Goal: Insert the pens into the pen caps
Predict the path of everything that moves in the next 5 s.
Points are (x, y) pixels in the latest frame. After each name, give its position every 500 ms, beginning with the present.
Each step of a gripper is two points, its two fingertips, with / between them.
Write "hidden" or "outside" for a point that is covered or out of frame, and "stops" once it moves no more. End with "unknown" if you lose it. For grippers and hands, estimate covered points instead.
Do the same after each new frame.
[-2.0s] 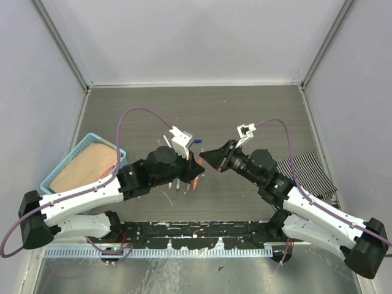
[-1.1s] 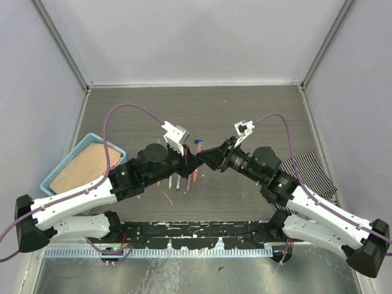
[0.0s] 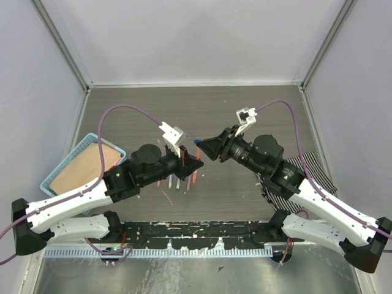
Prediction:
orange highlighter pen: (197, 165) (198, 167) (197, 167) (195, 171) (195, 174) (201, 168) (197, 167) (190, 161) (183, 155) (180, 151) (180, 152)
clear pen cap: (199, 148) (201, 150) (200, 151) (202, 155) (202, 158) (205, 152) (200, 150) (190, 144) (181, 139) (176, 137) (176, 137)
robot's left gripper: (202, 162)/(202, 162) (203, 163)/(203, 163) (202, 163)/(202, 163) (202, 165)/(202, 166) (200, 173)/(200, 173) (209, 163)/(209, 163) (200, 164)/(200, 164) (191, 153)/(191, 153) (188, 151)/(188, 152) stops
robot's right gripper: (197, 142)/(203, 141) (198, 145)/(199, 144) (197, 146)/(199, 146) (198, 152)/(199, 151) (198, 160)/(200, 159) (204, 145)/(206, 144) (209, 146)/(219, 140) (194, 171)/(205, 160) (182, 172)/(191, 162) (181, 169)/(183, 167) (179, 169)/(185, 163)

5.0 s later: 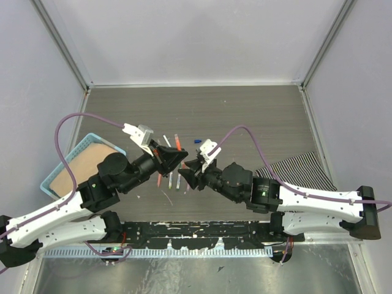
orange highlighter pen: (180, 152) (181, 153) (191, 152) (192, 175) (190, 176) hidden hidden (188, 164) (170, 158) (138, 147) (128, 150)
clear pen cap: (176, 137) (175, 138) (180, 143) (176, 178) hidden hidden hidden (202, 156) (187, 151) (161, 143) hidden
robot's left gripper: (186, 151)/(186, 151) (185, 150)/(188, 152) (167, 148)/(177, 156) (168, 153)/(179, 163) (185, 167)/(195, 178) (191, 176)/(195, 180) (190, 176)/(193, 181) (190, 177)/(190, 177) (165, 157)/(165, 157) (138, 148)/(138, 148) (123, 155)/(123, 155)
robot's right gripper: (179, 169)/(185, 162) (182, 164)/(183, 163) (196, 158)/(198, 156) (204, 171)/(204, 168) (203, 168)/(203, 166) (202, 166)/(202, 164) (201, 167)/(201, 165) (203, 173)/(199, 157) (210, 172)/(220, 152) (189, 170)/(204, 159) (172, 151)/(184, 146)

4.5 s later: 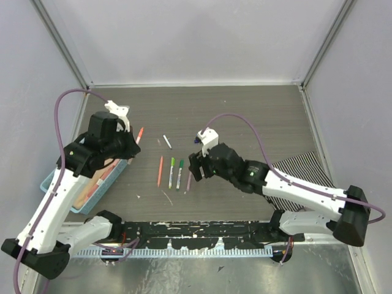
orange highlighter pen: (135, 146) (128, 151) (120, 156) (119, 156) stops
robot's left gripper: (137, 149)/(137, 149) (123, 156)/(123, 156) (122, 162)/(122, 162) (122, 161)/(122, 161) (120, 162)/(120, 162) stops
robot's right gripper: (190, 167)/(205, 157) (171, 151)/(183, 146) (155, 142)/(164, 139) (152, 139)/(158, 136) (153, 138)/(160, 135) (155, 141)/(161, 138) (156, 142)/(161, 140) (157, 143)/(159, 142) (156, 141)/(158, 140) (182, 143)/(184, 142) (217, 169)/(220, 169)

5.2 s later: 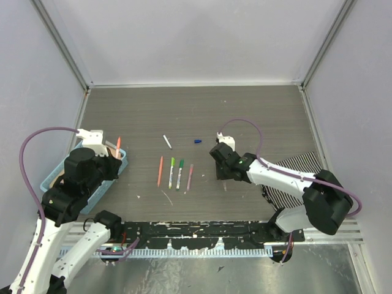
clear pen cap: (225, 186) (231, 188) hidden hidden hidden hidden (208, 192) hidden hidden hidden hidden
robot's right gripper: (219, 174)/(223, 174) (222, 180)/(230, 179) (233, 190)/(241, 190) (235, 188)/(238, 188) (216, 185)/(218, 184) (206, 193)/(211, 188) (201, 183)/(215, 178) (197, 181)/(214, 187) (200, 184)/(215, 192) (202, 187)/(215, 195) (203, 189)/(214, 195)

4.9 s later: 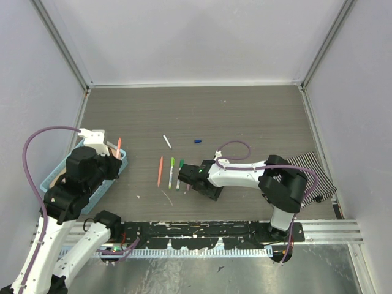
robot's right gripper: (202, 189)/(214, 195) (204, 189)/(212, 193) (205, 189)/(212, 190) (204, 196)/(209, 190) (204, 198)/(208, 191) (199, 197)/(207, 186) (197, 178)/(212, 178) (208, 186)/(223, 191) (205, 189)/(218, 195) (205, 195)/(214, 199) (208, 195)/(209, 196)

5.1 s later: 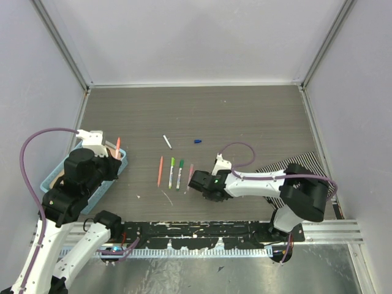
orange highlighter pen: (116, 154) (116, 154) (115, 154) (116, 154) (118, 154) (120, 154) (129, 155) (141, 155) (164, 160) (191, 167) (201, 172)
robot's left gripper: (118, 161)/(118, 161) (118, 161)/(118, 161) (117, 161)/(117, 161) (117, 161)/(117, 161) (122, 160)/(122, 160) (122, 160)/(122, 160) (122, 160)/(122, 160) (138, 156)/(138, 156) (179, 167)/(179, 167) (199, 172)/(199, 172) (204, 175)/(204, 175)
robot's right gripper: (211, 194)/(212, 194) (217, 182)/(219, 182) (216, 183)/(222, 183) (216, 183)/(219, 183) (218, 186)/(220, 186) (217, 187)/(221, 186) (217, 187)/(220, 186) (215, 187)/(217, 186) (217, 175)/(219, 175) (221, 164)/(223, 165) (225, 159)/(227, 160)

